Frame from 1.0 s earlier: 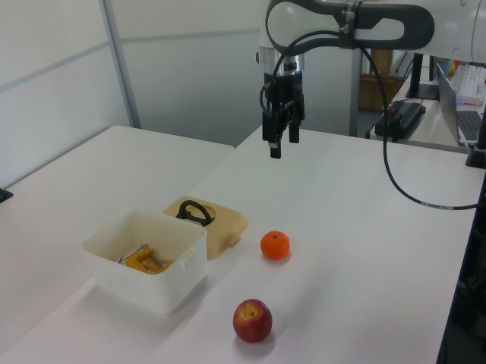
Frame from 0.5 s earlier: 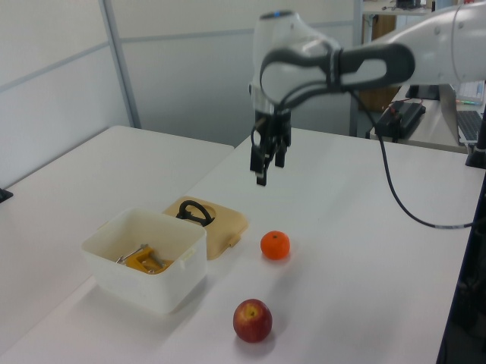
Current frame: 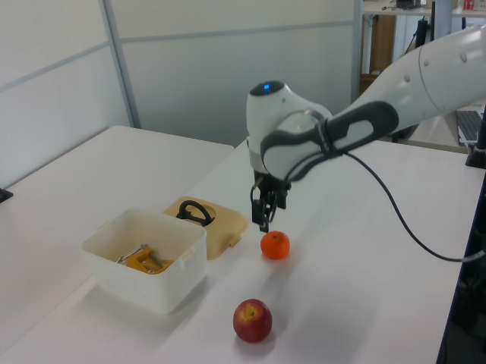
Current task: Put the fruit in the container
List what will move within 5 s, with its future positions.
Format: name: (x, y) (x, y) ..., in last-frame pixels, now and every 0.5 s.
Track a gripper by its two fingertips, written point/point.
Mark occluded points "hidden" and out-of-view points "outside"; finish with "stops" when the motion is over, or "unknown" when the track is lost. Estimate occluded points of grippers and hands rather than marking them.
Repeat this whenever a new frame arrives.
orange mandarin: (275, 245) (275, 245) (275, 245) (254, 218) (219, 205) (179, 228) (173, 265) stops
red apple: (252, 321) (252, 321) (252, 321) (252, 321) (252, 321) (252, 321) (252, 321) (252, 321) (252, 321) (254, 319) (219, 271)
gripper: (281, 209)/(265, 230) (285, 225)/(269, 248) (285, 236)/(271, 256) (264, 214)/(246, 231) (234, 195)/(211, 207) (191, 221)/(161, 230) (188, 237)/(152, 251) (235, 252)/(207, 279) (256, 294)/(234, 327) (263, 308)/(245, 339) (230, 263)/(205, 288)

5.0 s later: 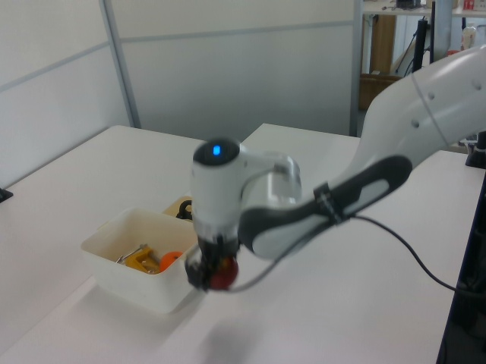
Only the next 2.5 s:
red apple: (219, 271) (187, 228) (169, 227) (140, 244) (124, 252) (116, 258)
gripper: (230, 263)/(205, 288) (197, 204)/(164, 216) (182, 214)/(147, 225) (203, 207)/(169, 222) (287, 159)/(268, 179) (318, 129)/(301, 146)

